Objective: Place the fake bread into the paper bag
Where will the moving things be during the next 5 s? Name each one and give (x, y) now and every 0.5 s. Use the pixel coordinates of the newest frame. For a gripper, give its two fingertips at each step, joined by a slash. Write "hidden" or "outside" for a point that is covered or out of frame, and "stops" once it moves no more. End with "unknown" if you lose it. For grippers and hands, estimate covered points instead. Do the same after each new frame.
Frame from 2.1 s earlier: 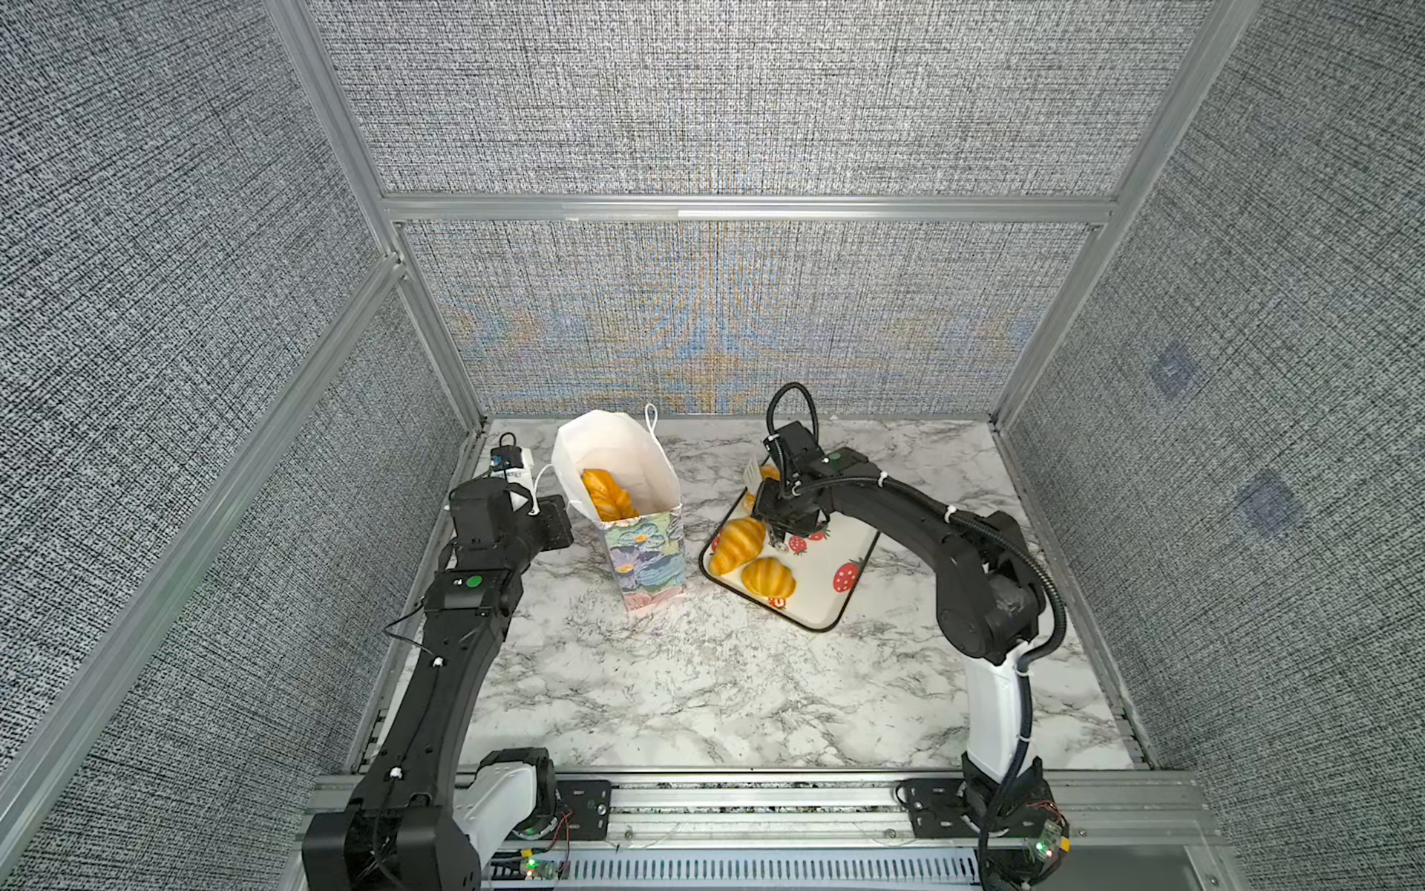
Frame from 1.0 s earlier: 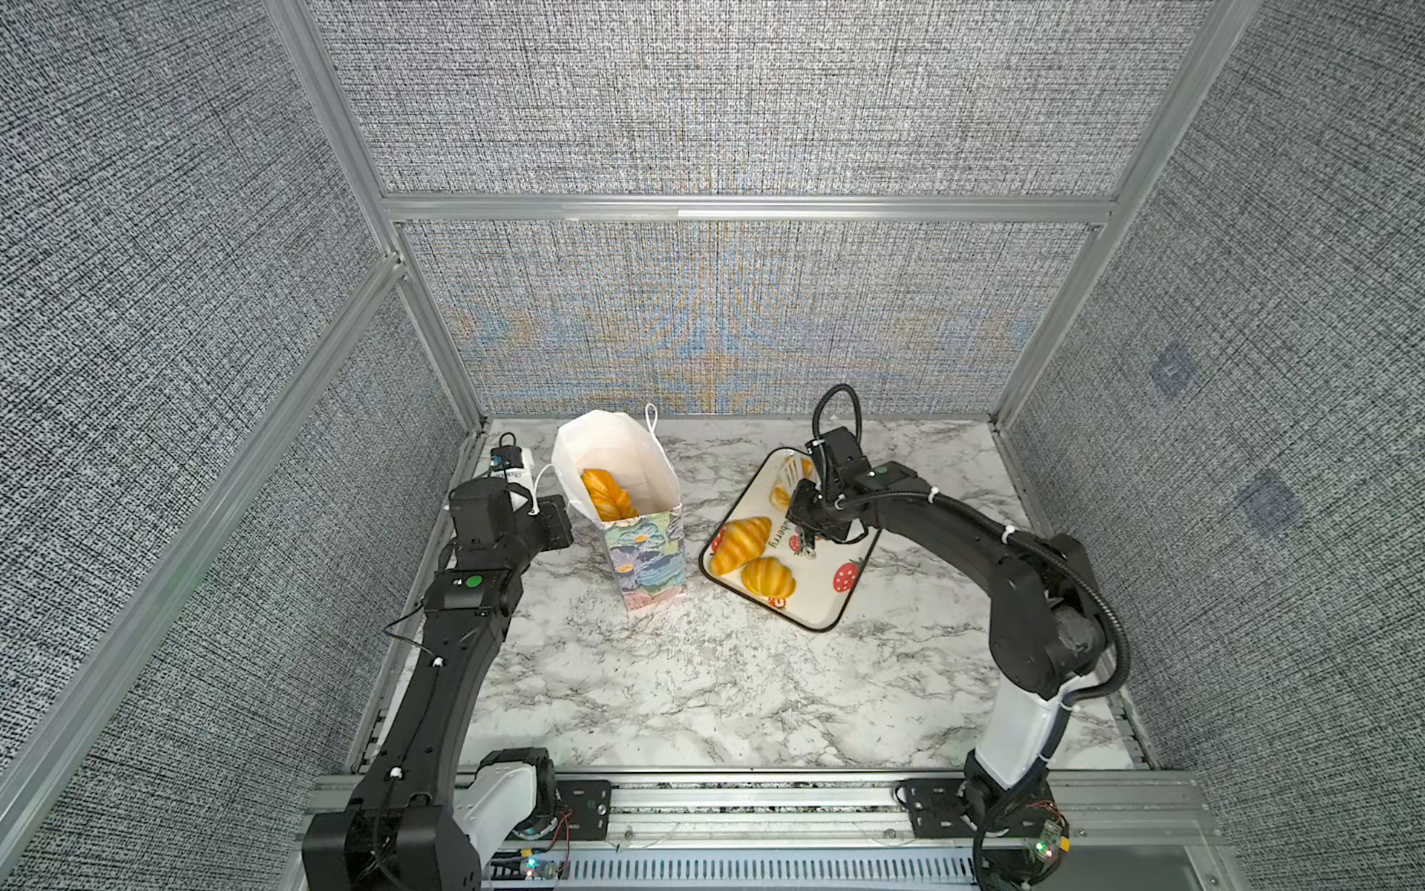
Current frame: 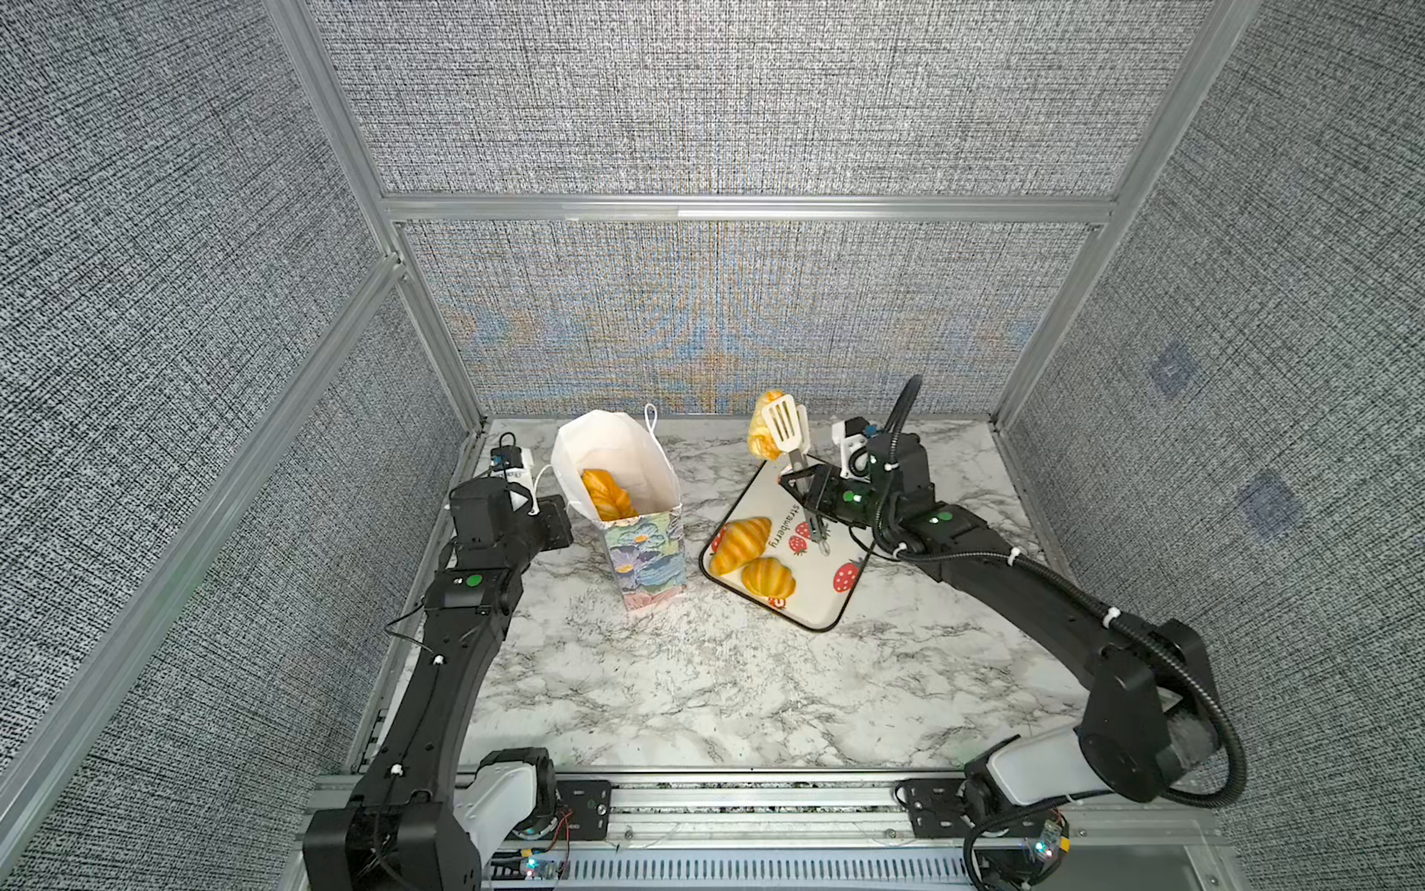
oval bread roll: (768, 425) (721, 408) (668, 414) (625, 436) (611, 454) (620, 457) (631, 458) (640, 475) (647, 500) stops
right gripper: (779, 401)/(773, 414) (732, 383)/(727, 397) (678, 385)/(677, 400) (634, 407)/(635, 419) (619, 425)/(625, 437) (623, 429)/(632, 437) (632, 431)/(643, 431) (632, 431)/(653, 424) (628, 430)/(660, 419) (654, 416)/(686, 404) (695, 428)/(730, 417)

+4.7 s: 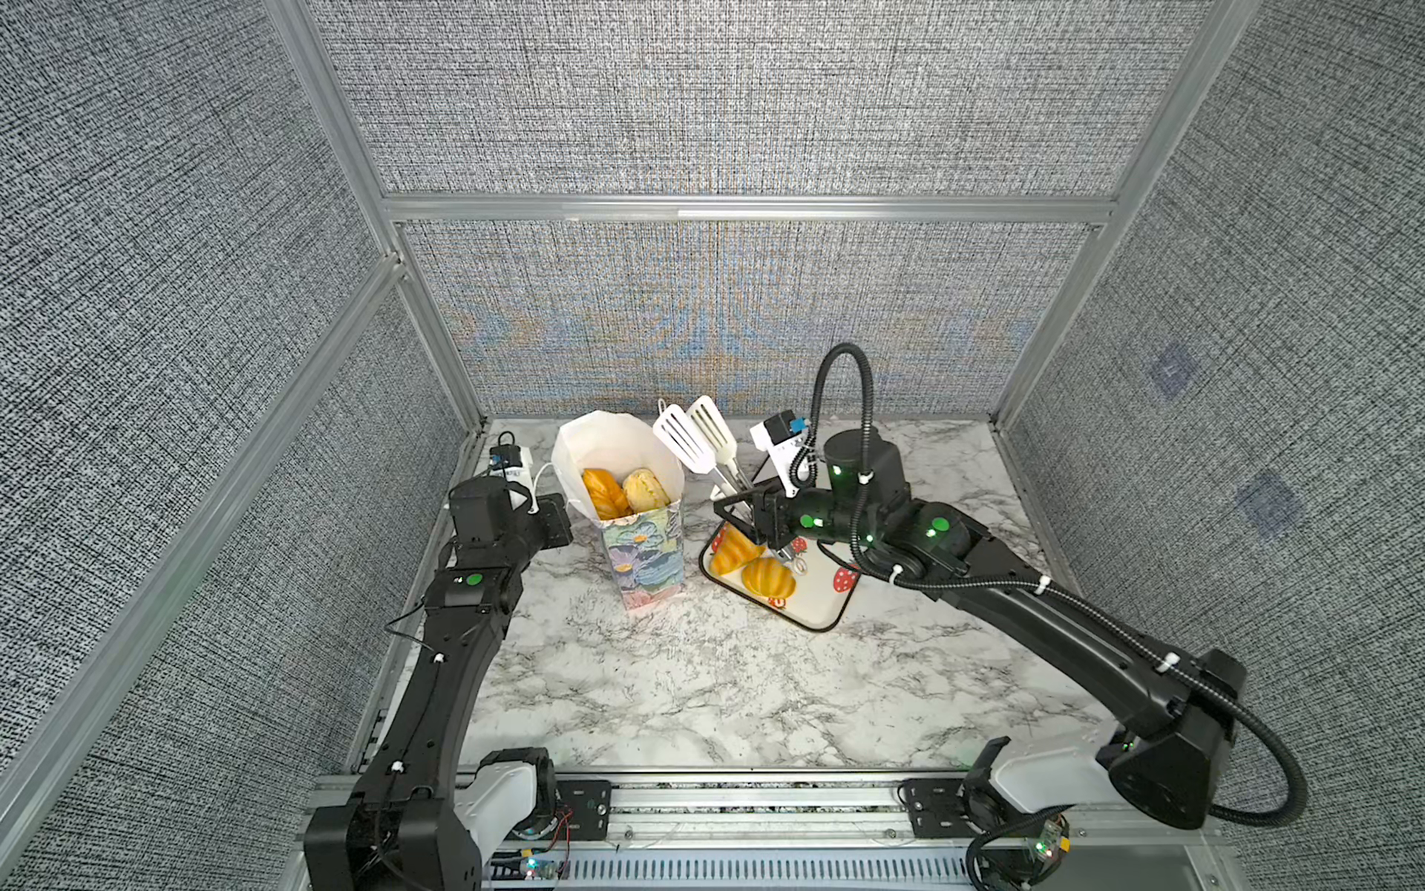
small round croissant: (768, 579) (768, 579) (768, 579) (768, 579) (768, 579) (769, 578) (771, 576) (775, 569) (785, 542) (796, 514) (804, 483)
right gripper: (666, 412)/(699, 399) (710, 436)/(745, 426) (737, 474)/(772, 465) (745, 514)/(785, 502) (745, 541)/(789, 527) (742, 562)/(786, 544) (741, 572)/(782, 552) (747, 567)/(782, 547) (763, 537)/(795, 522) (780, 507)/(809, 497) (795, 477)/(819, 470)

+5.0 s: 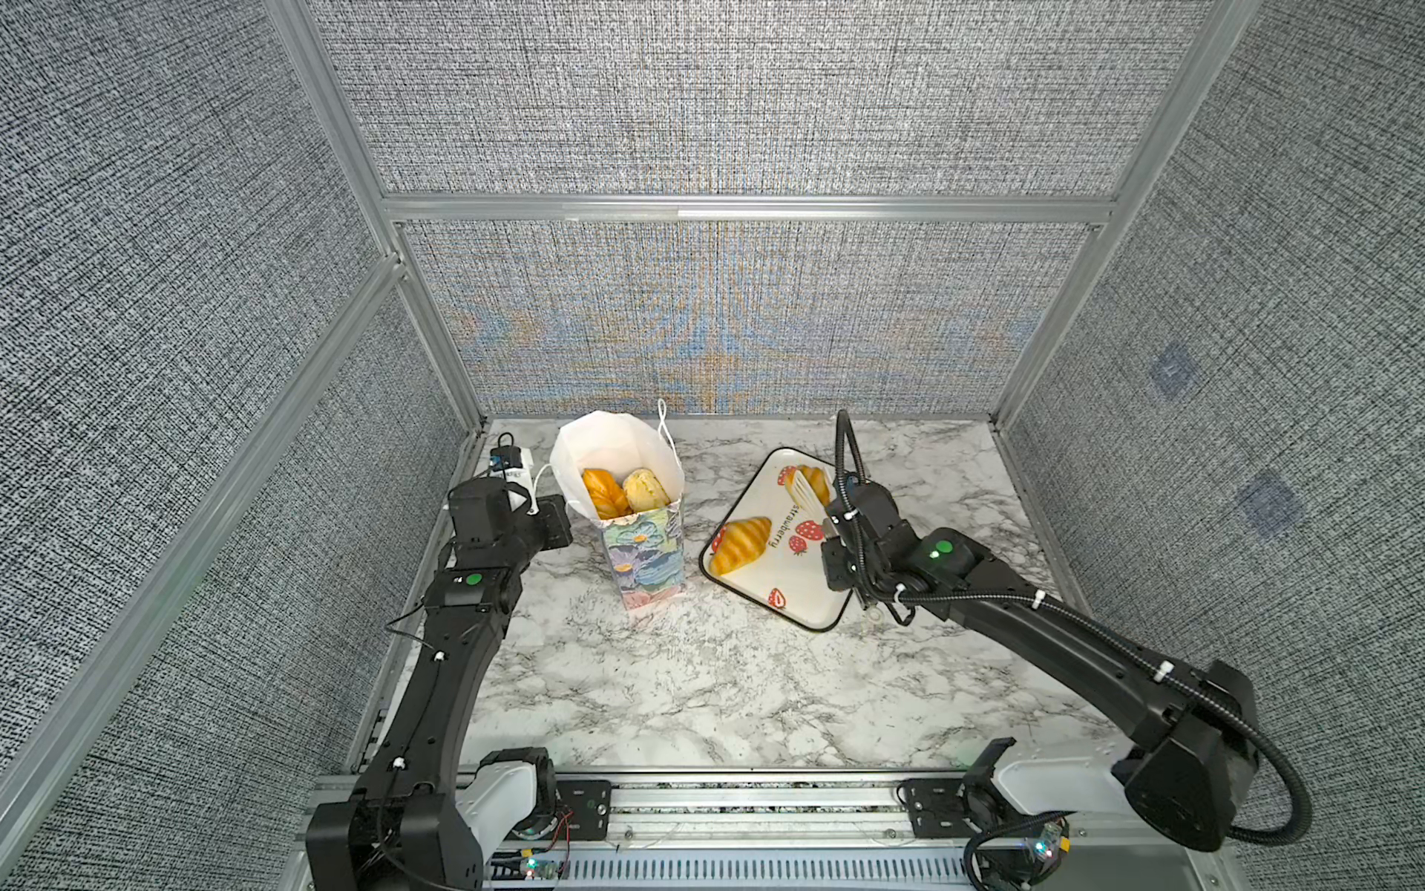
small round croissant: (804, 483) (786, 454) (744, 430) (679, 432) (654, 446) (629, 460) (616, 467) (620, 486) (628, 500) stops
right gripper: (795, 477)/(819, 470) (773, 448)/(804, 439) (730, 425)/(766, 412) (666, 430)/(699, 412) (639, 444)/(673, 423) (613, 457)/(648, 434) (595, 466)/(635, 440) (589, 469)/(654, 436) (620, 454)/(681, 418) (690, 409)/(755, 389) (734, 413)/(793, 403)

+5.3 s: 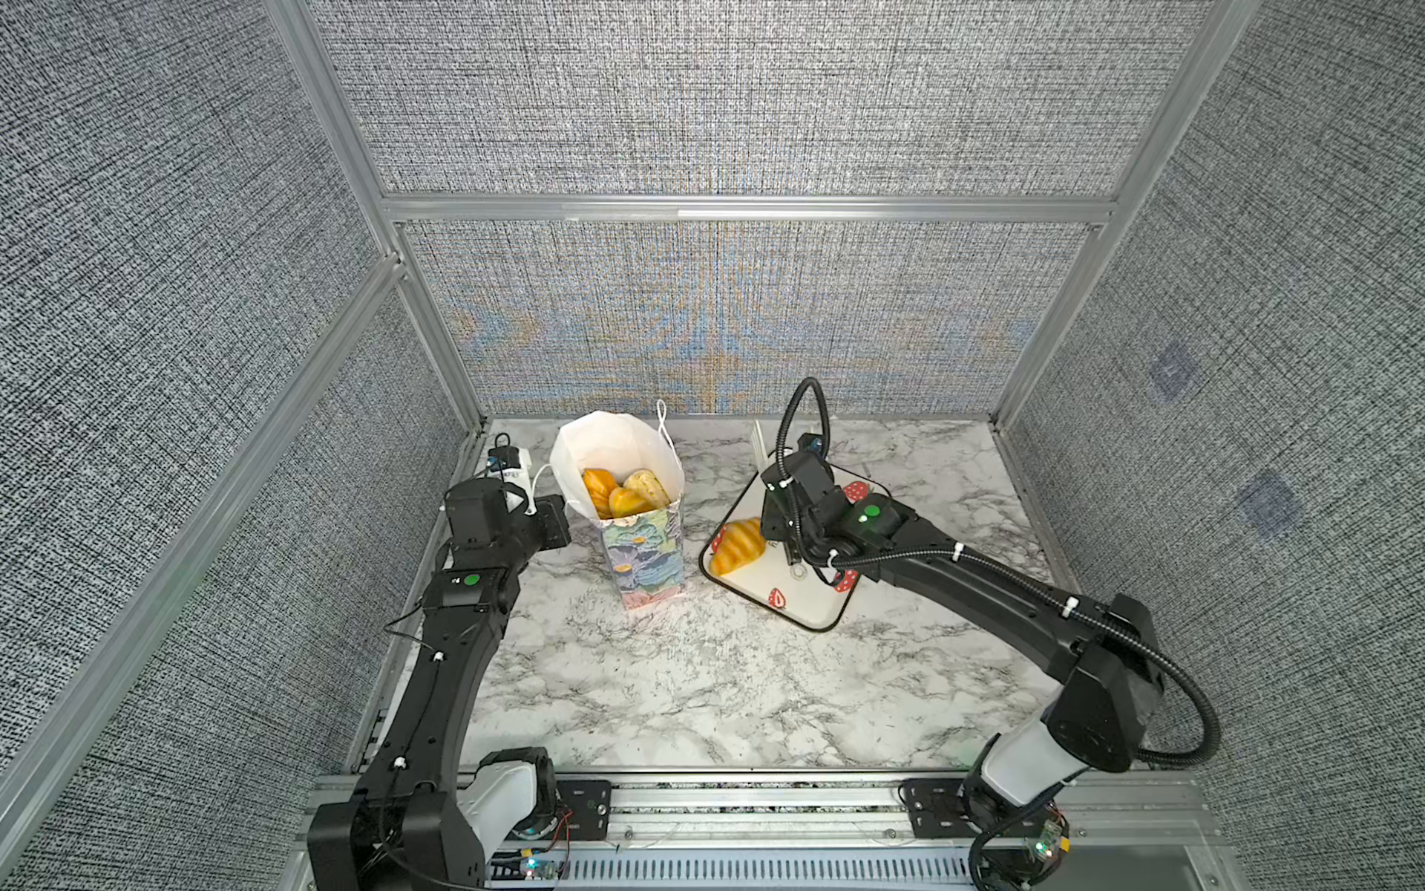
long croissant: (739, 544) (739, 544) (739, 544) (739, 544) (736, 544) (733, 543) (734, 540) (745, 534) (766, 513) (758, 471) (737, 440)
right gripper: (755, 423)/(808, 419) (757, 463)/(806, 462) (747, 494)/(791, 499) (731, 512)/(774, 519) (724, 519)/(761, 528) (729, 519)/(750, 530) (736, 516)/(749, 529) (755, 508)/(758, 524) (783, 489)/(777, 505) (779, 441)/(768, 458) (757, 413)/(746, 427)

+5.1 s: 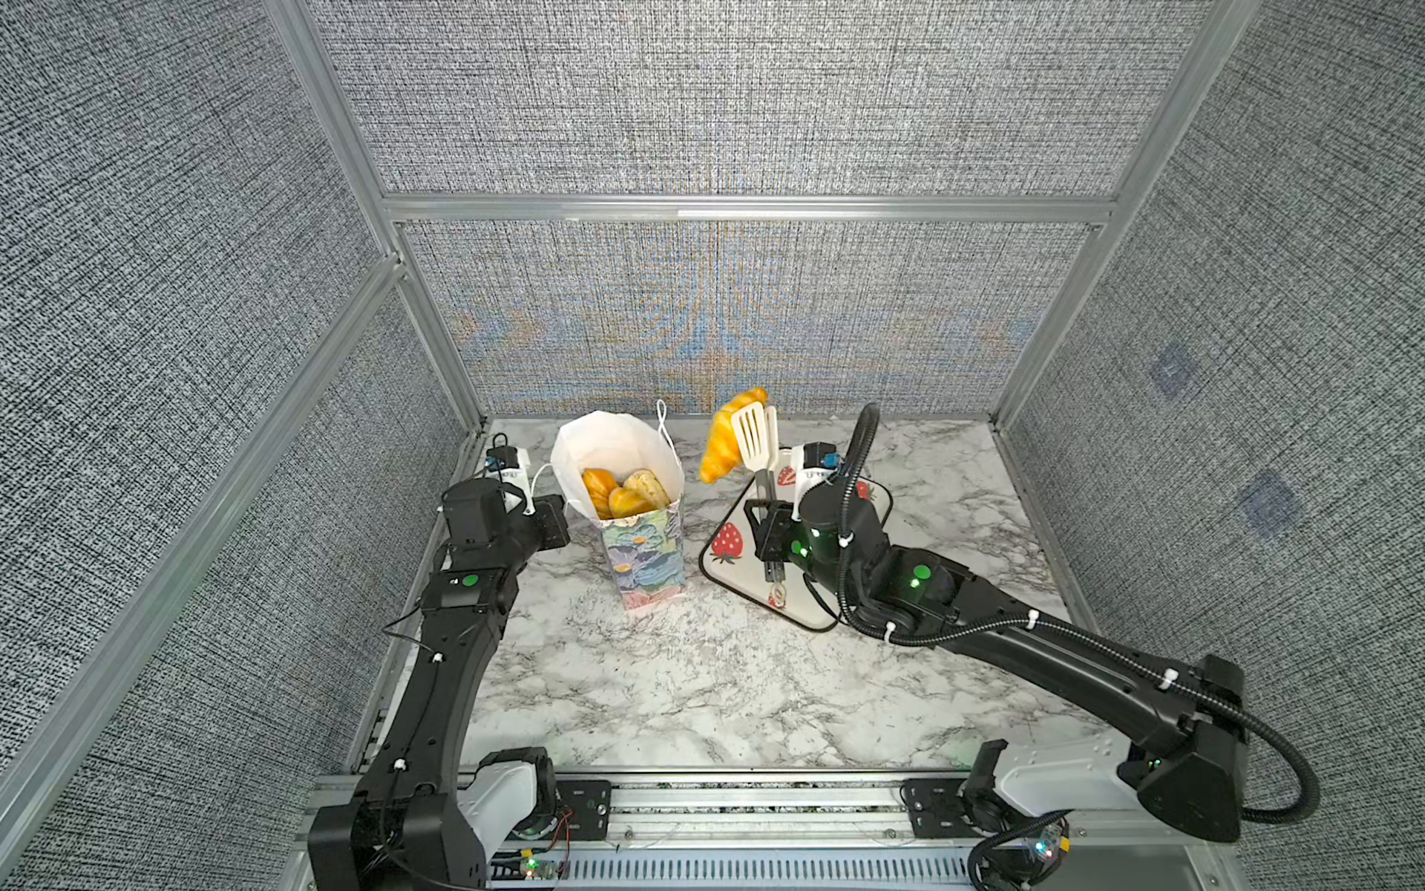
long croissant: (733, 434) (692, 419) (645, 422) (615, 431) (611, 448) (632, 452) (643, 455) (650, 460) (660, 474) stops
right gripper: (753, 408)/(741, 421) (712, 392)/(704, 405) (661, 392)/(654, 408) (625, 400)/(623, 414) (616, 419)/(625, 424) (629, 423)/(647, 420) (631, 427)/(662, 415) (625, 433)/(671, 413) (620, 433)/(674, 409) (634, 412)/(687, 393) (663, 390)/(714, 376)

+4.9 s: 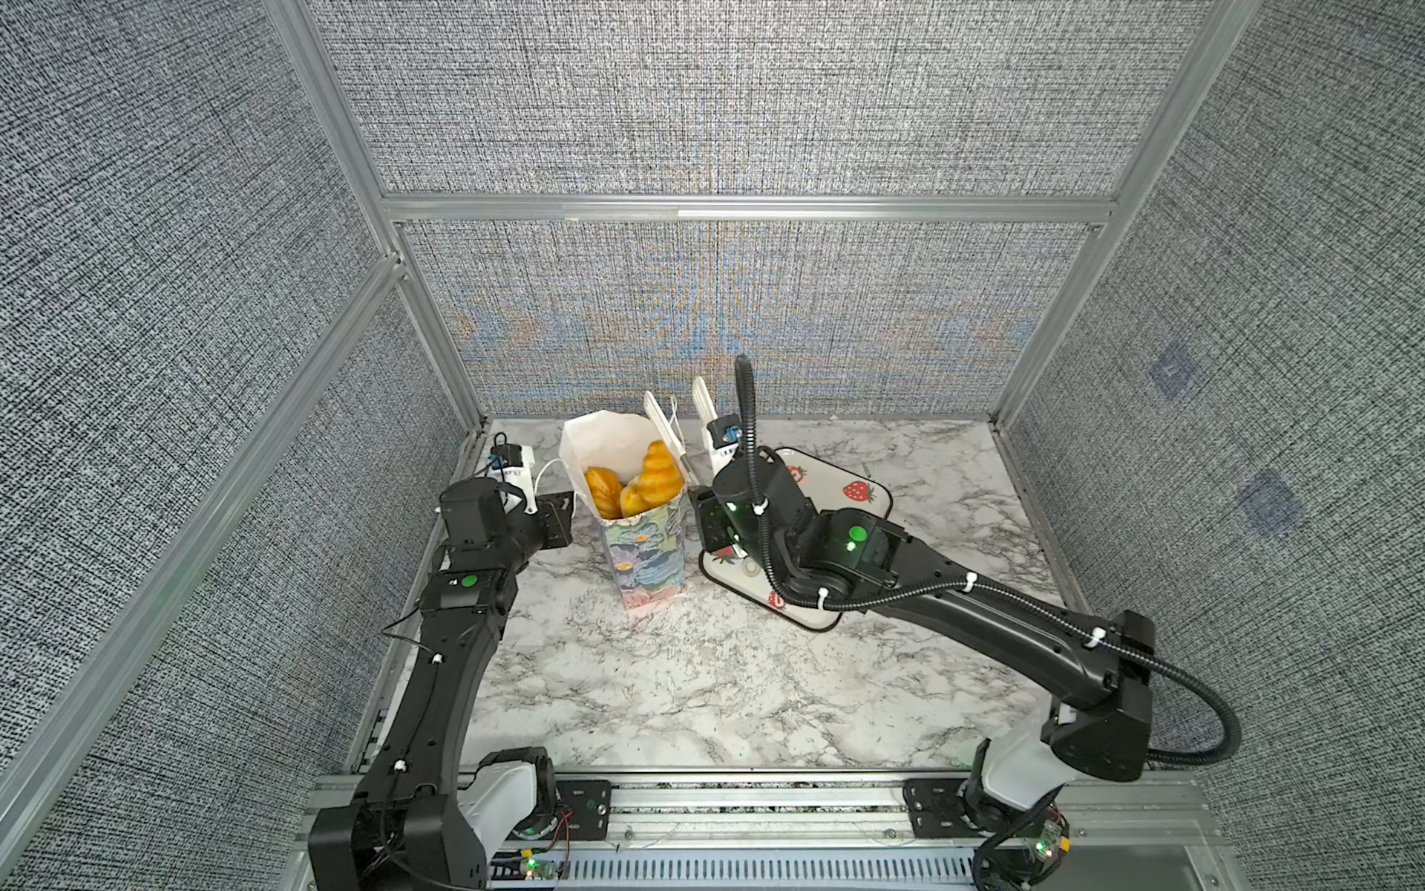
left gripper: (550, 497)/(572, 495) (547, 489)/(584, 484) (546, 477)/(585, 473) (523, 483)/(566, 477) (497, 503)/(541, 494) (494, 518)/(538, 510) (510, 515)/(550, 510) (516, 509)/(555, 505) stops
right gripper: (648, 394)/(699, 379) (707, 384)/(758, 372) (768, 376)/(819, 369) (844, 381)/(895, 381) (914, 403)/(966, 410) (940, 428)/(992, 434) (950, 443)/(1002, 447) (947, 451)/(995, 457) (943, 459)/(987, 466) (934, 455)/(979, 463) (929, 443)/(971, 450)

